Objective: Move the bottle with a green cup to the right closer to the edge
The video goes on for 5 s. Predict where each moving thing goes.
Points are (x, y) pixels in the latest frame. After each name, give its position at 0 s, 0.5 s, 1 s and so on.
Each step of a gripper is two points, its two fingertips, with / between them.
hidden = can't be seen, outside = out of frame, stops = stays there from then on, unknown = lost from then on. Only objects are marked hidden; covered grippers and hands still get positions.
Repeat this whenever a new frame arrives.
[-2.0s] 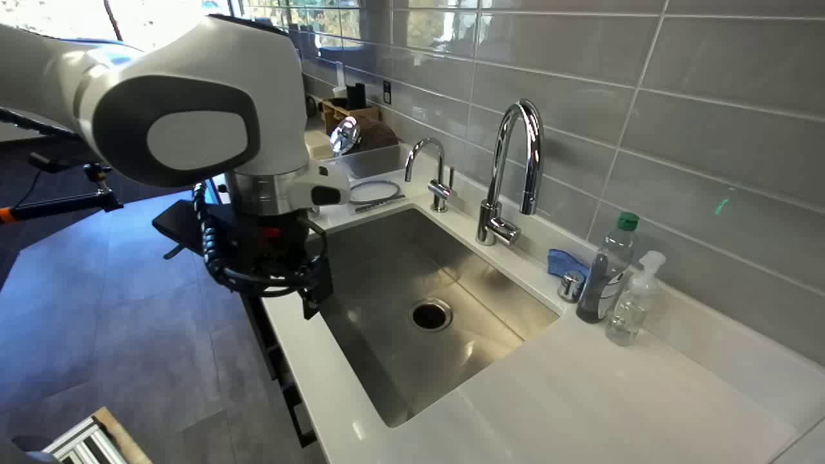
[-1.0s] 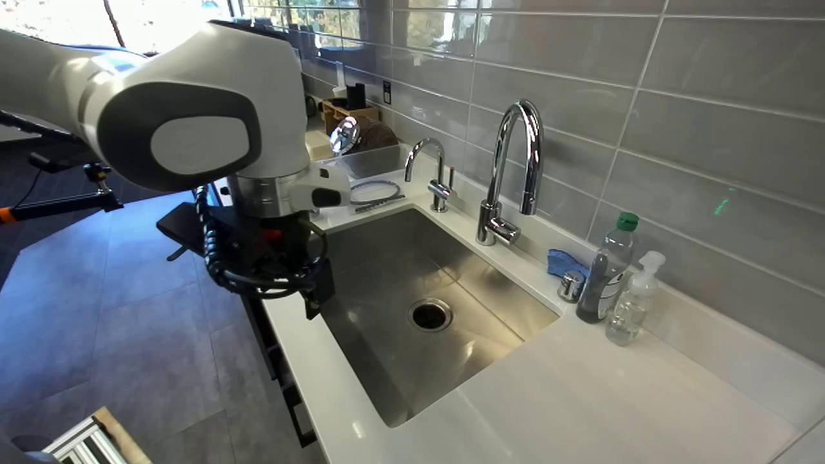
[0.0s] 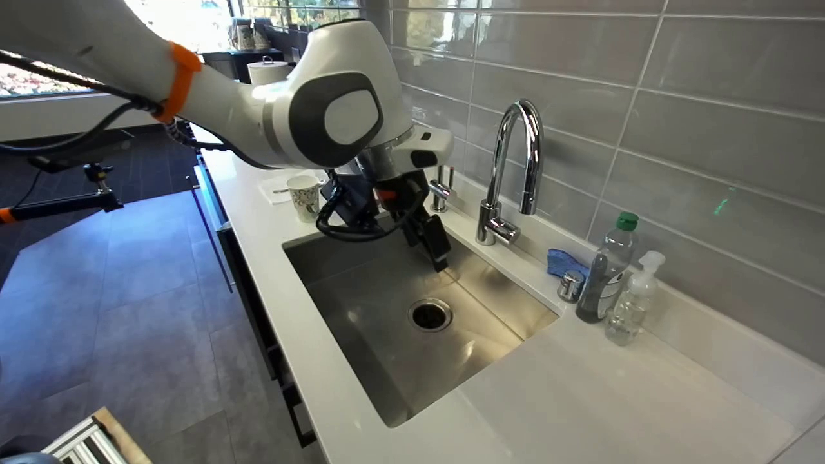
gripper: (441, 267)/(415, 245) (447, 265)/(421, 243) (516, 261)/(476, 243) (555, 249)/(507, 237) (577, 251)/(525, 239) (580, 251)/(528, 239) (607, 268)/(546, 252) (599, 265)/(550, 240) (618, 231)/(574, 206) (633, 228)/(588, 205) (645, 230)/(598, 208)

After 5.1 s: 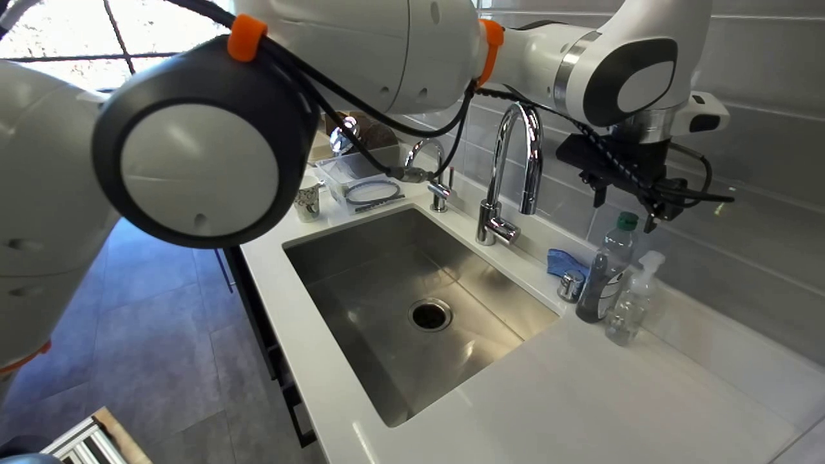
clear bottle with green cap: (605, 272) (605, 272) (605, 272) (605, 272) (602, 274) (593, 282) (578, 296) (570, 323) (559, 340) (545, 351) (545, 356)
gripper: (647, 230)/(600, 208) (651, 233)/(609, 215) (639, 235)/(610, 222) (632, 233)/(614, 226) (630, 234)/(613, 226) (629, 235)/(610, 227) (615, 247)/(594, 237) (617, 263)/(593, 252) (600, 287)/(577, 273) (588, 299)/(567, 282) (591, 303)/(570, 286)

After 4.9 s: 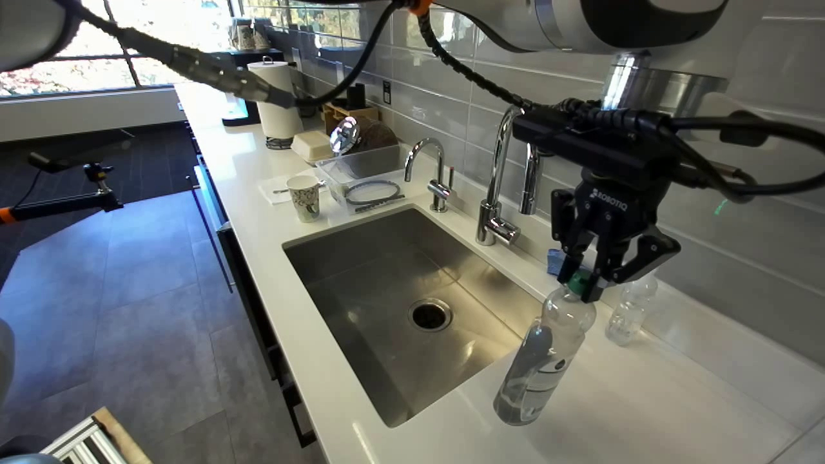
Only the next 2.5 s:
clear bottle with green cap: (543, 354) (561, 366) (561, 375) (548, 382) stops
gripper: (589, 302)/(568, 285) (612, 323)/(590, 302) (603, 335)/(580, 315) (586, 340)/(564, 321) (613, 324)/(553, 284) (568, 275)/(497, 240)

